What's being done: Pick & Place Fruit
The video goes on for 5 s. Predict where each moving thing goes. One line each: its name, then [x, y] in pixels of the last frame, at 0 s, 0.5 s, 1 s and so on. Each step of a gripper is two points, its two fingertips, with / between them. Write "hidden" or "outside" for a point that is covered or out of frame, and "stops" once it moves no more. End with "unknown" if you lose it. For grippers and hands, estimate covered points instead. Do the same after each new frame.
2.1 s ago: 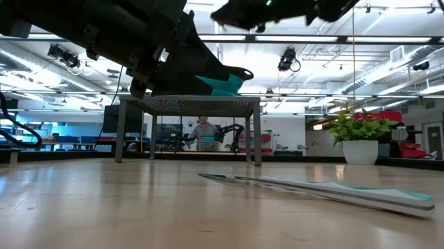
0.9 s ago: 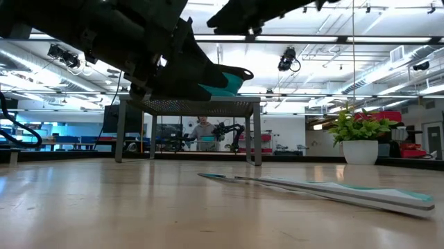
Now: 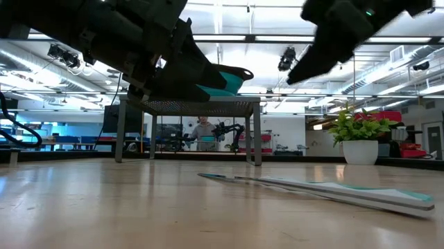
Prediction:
robot's left gripper: [209, 98]/[225, 86] [211, 97]/[227, 81] [205, 105]/[222, 92] [207, 105]/[224, 90] [260, 100]/[279, 81] [277, 82]/[300, 58] [280, 98]/[307, 84] [260, 130]/[281, 126] [266, 155]/[283, 161] [266, 163]/[282, 178] [252, 171]/[270, 181]
robot's right gripper: [289, 76]/[288, 81] [320, 84]/[309, 95] [326, 90]/[314, 99] [325, 95]/[312, 103] stops

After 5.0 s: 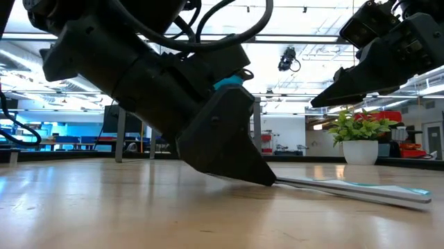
knife with teal and white handle: [330, 187] [319, 186] [308, 184] [304, 184] [304, 184] [304, 184] [304, 184] [304, 183] [301, 178] [272, 175] [210, 171]
robot's left gripper: [252, 171]/[270, 181] [234, 185]/[252, 196] [221, 191]/[237, 205] [181, 168]/[193, 181] [212, 120]/[232, 119] [199, 154]/[218, 154] [191, 162]/[209, 163] [213, 155]/[228, 156] [212, 184]/[223, 188] [184, 186]/[190, 190] [120, 169]/[122, 173]

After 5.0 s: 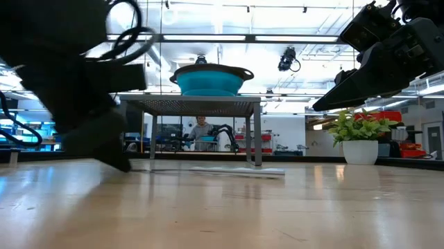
knife with teal and white handle: [210, 171] [210, 171] [210, 171] [210, 171] [210, 171] [203, 171] [195, 172] [186, 173] [173, 174] [169, 175] [157, 171]
robot's left gripper: [120, 169]/[122, 173] [136, 137]/[137, 138] [224, 118]/[228, 118] [232, 92]/[238, 89] [246, 120]/[258, 115] [254, 124]/[274, 115] [259, 149]/[278, 146] [243, 172]/[257, 173] [230, 187]/[239, 190] [219, 189]/[225, 194] [216, 189]/[219, 192]
robot's right gripper: [327, 100]/[315, 107] [327, 98]/[314, 106] [326, 97]/[314, 106] [327, 104]/[308, 108] [319, 96]/[302, 103] [322, 88]/[304, 95] [334, 63]/[314, 73] [332, 65]/[313, 74] stops

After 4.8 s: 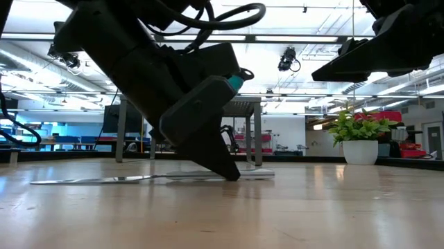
knife with teal and white handle: [162, 176] [150, 163] [137, 150] [118, 173] [104, 181] [100, 181] stops
robot's left gripper: [216, 192]/[218, 194] [211, 164]/[212, 166] [187, 154]/[183, 156] [116, 183]/[105, 187] [92, 189]/[76, 194] [97, 186]/[77, 193] [130, 137]/[88, 150] [116, 129]/[135, 111] [72, 146]/[104, 133] [76, 153]/[108, 147] [82, 163]/[117, 155]
robot's right gripper: [333, 68]/[314, 76] [333, 68]/[314, 76] [333, 68]/[314, 76] [331, 69]/[313, 76] [329, 69]/[312, 77] [330, 69]/[312, 77] [330, 69]/[312, 77] [323, 60]/[307, 67] [328, 56]/[306, 60] [329, 69]/[306, 65] [308, 65]/[291, 59]

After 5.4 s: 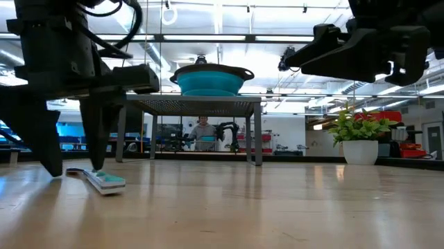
knife with teal and white handle: [100, 181] [82, 183] [72, 155] [62, 127] [63, 97] [103, 64] [128, 60] [148, 55] [151, 69] [153, 84] [156, 91]
robot's left gripper: [60, 174]/[99, 168] [55, 181]/[83, 179] [59, 179]/[64, 179] [78, 159]/[81, 159] [107, 103]/[109, 103] [129, 68]/[131, 67] [141, 63]/[143, 62] [156, 56]/[158, 56] [158, 70]/[160, 70] [160, 91]/[162, 90] [160, 93]/[162, 93]
robot's right gripper: [301, 70]/[285, 63] [303, 64]/[284, 59] [307, 74]/[287, 71] [309, 78]/[289, 75] [310, 80]/[289, 77] [312, 86]/[292, 83] [313, 84]/[293, 85] [330, 101]/[306, 102] [313, 104]/[299, 102] [307, 104]/[296, 101] [306, 104]/[296, 100]

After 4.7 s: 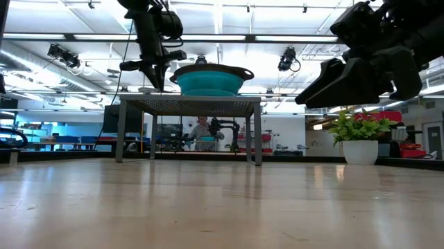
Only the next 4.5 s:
robot's left gripper: [159, 91]/[161, 91] [163, 95]/[164, 95] [162, 99]/[164, 99] [156, 100]/[159, 99] [155, 100]/[160, 99] [154, 100]/[161, 99] [152, 75]/[157, 74] [150, 33]/[154, 33] [158, 31]/[162, 31] [194, 34]/[197, 32]
robot's right gripper: [307, 105]/[296, 101] [306, 104]/[295, 99] [306, 104]/[295, 99] [307, 105]/[296, 100] [307, 105]/[296, 100] [307, 105]/[296, 100] [308, 106]/[297, 101] [308, 107]/[297, 103] [305, 107]/[298, 104] [298, 98]/[293, 99]

